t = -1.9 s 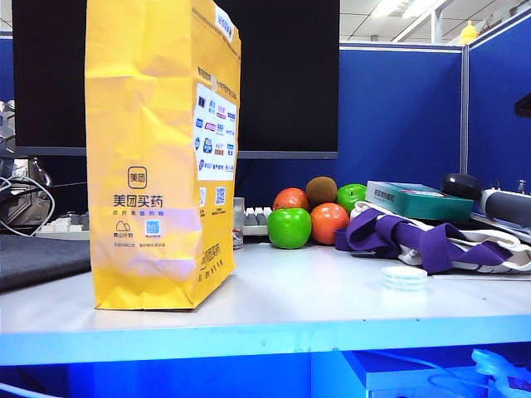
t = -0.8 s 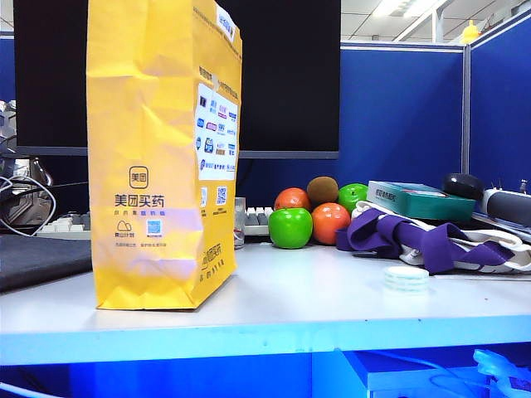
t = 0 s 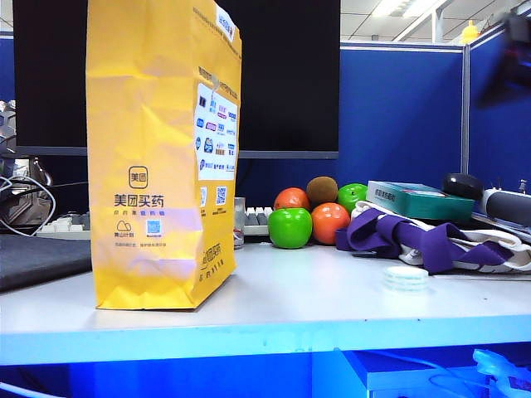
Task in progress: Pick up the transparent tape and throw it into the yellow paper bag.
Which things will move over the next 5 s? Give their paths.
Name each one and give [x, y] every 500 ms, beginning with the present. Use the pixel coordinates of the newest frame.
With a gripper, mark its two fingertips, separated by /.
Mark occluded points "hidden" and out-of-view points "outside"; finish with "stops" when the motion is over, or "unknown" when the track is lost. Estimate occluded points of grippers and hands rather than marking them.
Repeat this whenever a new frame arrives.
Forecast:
roll of transparent tape: [405, 277] [405, 277] [405, 277] [405, 277] [405, 277] [405, 277] [406, 278] [410, 278] [391, 272] [372, 267] [373, 267]
robot's left gripper: outside outside outside [316, 48]/[361, 20] [325, 44]/[371, 12] [327, 43]/[373, 10] [326, 44]/[372, 10] [323, 48]/[368, 14] [321, 50]/[365, 16] [286, 33]/[327, 17] [282, 37]/[321, 21]
robot's right gripper: [480, 102]/outside [419, 136]/[479, 138] [400, 228]/[456, 230] [390, 248]/[444, 253] [380, 275]/[434, 283] [374, 275]/[427, 283] [380, 278]/[435, 287] [384, 278]/[441, 287] [399, 283]/[420, 287] [352, 220]/[405, 234] [354, 236]/[403, 246]

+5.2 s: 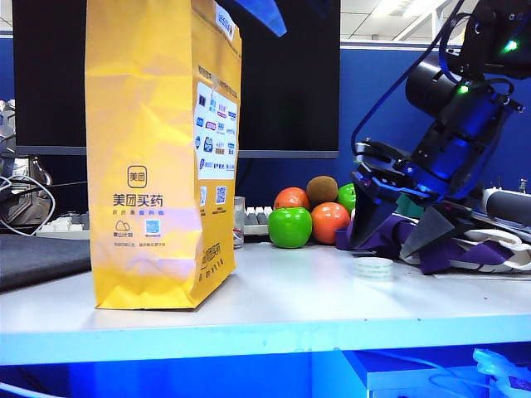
roll of transparent tape: [373, 267] [373, 267] [373, 267] [378, 267] [377, 267] [366, 234] [344, 139] [321, 38] hidden hidden hidden
robot's left gripper: [287, 34]/[327, 16] [290, 32]/[331, 12] [290, 32]/[331, 12] [290, 32]/[331, 12] [290, 33]/[331, 12] [289, 34]/[331, 12] outside outside outside outside outside
robot's right gripper: [352, 245]/[401, 255] [351, 256]/[399, 264] [351, 263]/[399, 271] [357, 264]/[394, 270] [361, 263]/[389, 268] [355, 244]/[380, 249] [335, 134]/[357, 141] outside outside outside outside

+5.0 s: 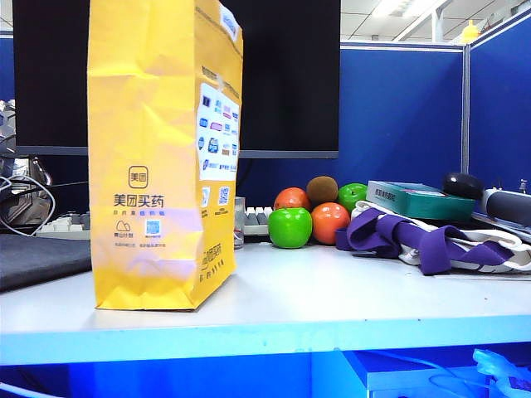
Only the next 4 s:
robot's right gripper: outside outside outside [397, 54]/[455, 67] [400, 57]/[459, 69] [442, 143]/[503, 148] [473, 206]/outside [492, 193]/outside [493, 172]/outside

